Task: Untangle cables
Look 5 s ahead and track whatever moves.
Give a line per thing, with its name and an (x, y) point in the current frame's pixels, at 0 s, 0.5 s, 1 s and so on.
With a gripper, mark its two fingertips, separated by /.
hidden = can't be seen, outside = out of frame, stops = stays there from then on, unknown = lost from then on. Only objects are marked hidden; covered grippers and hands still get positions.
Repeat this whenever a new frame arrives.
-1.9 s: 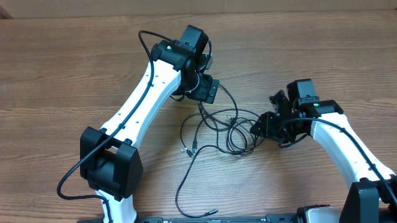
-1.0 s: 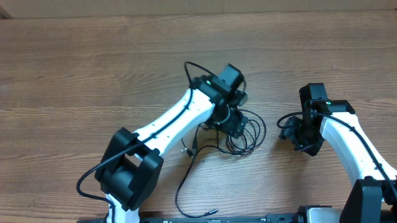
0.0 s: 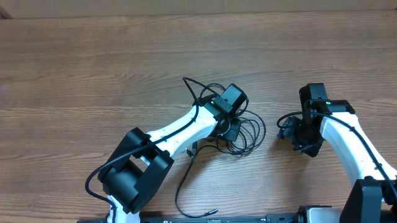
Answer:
thin black cable with white tag: (212, 128) (199, 114) (178, 90) (198, 105) (203, 110) (203, 110) (203, 110) (203, 110) (203, 110) (207, 110) (214, 104)
black USB cable with black plugs: (222, 119) (211, 105) (184, 70) (205, 92) (212, 99) (212, 99) (212, 99) (212, 99) (212, 99) (213, 98) (216, 89)
black cable with silver plugs: (220, 154) (208, 139) (201, 108) (228, 124) (235, 130) (236, 130) (236, 130) (236, 130) (236, 130) (239, 130) (245, 124)
robot's left gripper: (226, 133)/(229, 134) (208, 87)/(208, 87) (184, 29)/(184, 29) (175, 66)/(194, 68) (178, 76)/(197, 79) (223, 96)/(243, 107) (238, 112)/(254, 125) (240, 123)/(251, 134) (239, 127)/(249, 137) (243, 132)/(243, 132) (244, 86)/(244, 86)
robot's right gripper: (283, 139)/(302, 150) (268, 135)/(287, 145) (265, 132)/(285, 142) (265, 132)/(284, 141) (270, 136)/(288, 145) (302, 138)/(323, 158) (303, 138)/(324, 158) (303, 138)/(324, 158) (303, 138)/(324, 158) (302, 137)/(323, 158) (292, 129)/(311, 149)

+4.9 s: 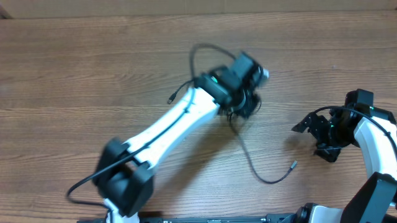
thin black cable with white tag: (217, 107) (202, 92) (206, 105) (215, 111) (205, 104) (169, 93) (155, 93) (149, 72) (143, 44) (138, 51) (173, 56)
black USB cable with black plugs: (218, 92) (205, 79) (211, 94) (222, 102) (224, 98) (215, 111) (211, 114) (202, 103) (191, 88) (148, 96) (175, 91)
black cable with silver plugs: (249, 129) (226, 103) (236, 120) (243, 125) (241, 125) (225, 135) (220, 140) (213, 133) (205, 123) (181, 123) (189, 121)
robot's left gripper: (248, 102)/(248, 102) (225, 68)/(225, 68) (223, 92)/(223, 92) (236, 102)/(236, 102) (219, 79)/(219, 79) (151, 63)/(151, 63) (125, 61)/(126, 61) (160, 62)/(160, 62) outside outside (179, 4)/(179, 4)
robot's right gripper: (294, 131)/(314, 151) (274, 111)/(286, 125) (244, 103)/(255, 107) (222, 94)/(239, 98) (239, 116)/(252, 123) (259, 124)/(260, 124) (262, 123)/(266, 126) (224, 116)/(243, 117) (227, 120)/(246, 121) (222, 119)/(243, 120) (205, 107)/(217, 102)

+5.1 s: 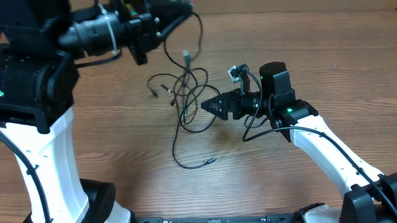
thin black cable with white tag: (182, 57) (199, 65) (204, 68) (206, 69) (207, 72) (172, 49) (148, 53) (134, 70) (80, 80) (29, 97) (47, 85)
black USB cable with black plugs: (185, 89) (197, 91) (199, 92) (200, 93) (205, 102) (199, 90) (192, 83) (201, 84) stops
black cable with silver plugs: (192, 120) (196, 120) (197, 119) (197, 119) (202, 123) (201, 120) (201, 115) stops
robot's left gripper: (191, 9)/(191, 9) (219, 25)/(219, 25) (226, 30)/(226, 30) (235, 30)/(235, 30) (208, 15)/(208, 15) outside outside (107, 18)/(107, 18) outside outside outside
robot's right gripper: (204, 105)/(215, 99) (204, 89)/(211, 86) (208, 79)/(214, 77) (207, 79)/(211, 78) (234, 111)/(239, 112) (251, 103)/(272, 112) (247, 106)/(269, 115) (246, 110)/(268, 119) (246, 112)/(268, 120) stops

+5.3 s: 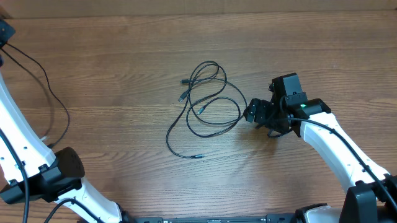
thin black cable with white tag: (41, 93) (44, 88) (47, 94) (48, 99) stops
robot's left gripper: outside outside outside outside/(11, 40) (98, 31)/(123, 23) (123, 52)/(148, 50) (135, 78)/(160, 77) (145, 113)/(169, 115) (214, 102)/(231, 116) (213, 114)/(226, 128) (216, 114)/(225, 125)
robot's right gripper: (247, 114)/(269, 122) (247, 115)/(269, 123) (247, 115)/(269, 123) (247, 115)/(269, 123) (244, 120)/(271, 129) (246, 123)/(272, 133) (249, 128)/(276, 137) (271, 132)/(299, 147) (292, 131)/(317, 152) stops

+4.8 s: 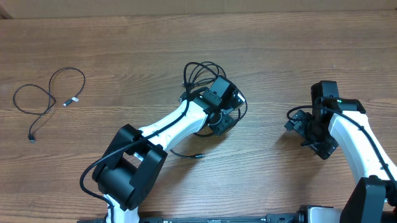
black USB cable with black plugs: (203, 84) (203, 84) (203, 84) (203, 69) (203, 54) (182, 48) (131, 54) (62, 66) (20, 104) (41, 114) (45, 116)
black cable with silver plugs: (203, 114) (203, 114) (203, 114) (207, 113) (211, 111) (209, 110) (198, 110) stops
robot's left gripper: (215, 114)/(226, 126) (214, 116)/(224, 127) (213, 116)/(223, 128) (214, 123)/(214, 123) (220, 43)/(220, 43) outside outside outside outside (20, 74)/(20, 74) (4, 87)/(23, 72)

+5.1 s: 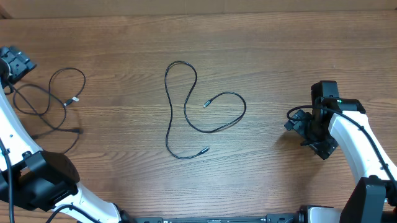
black USB cable with black plugs: (46, 116) (50, 113) (55, 109) stops
black cable with silver plugs: (198, 110) (198, 110) (198, 110) (198, 110) (198, 110) (198, 110) (198, 110) (198, 110) (196, 113) (191, 122) (185, 136)
robot's left gripper: outside/(27, 69) (13, 91)/(39, 65) (76, 59)/(104, 43) (130, 58)/(160, 54) (170, 90)/(197, 92) (182, 101)/(201, 104) (183, 102)/(200, 104) (184, 107)/(194, 109) (184, 109)/(184, 109) (175, 114)/(175, 114) (168, 130)/(168, 130)

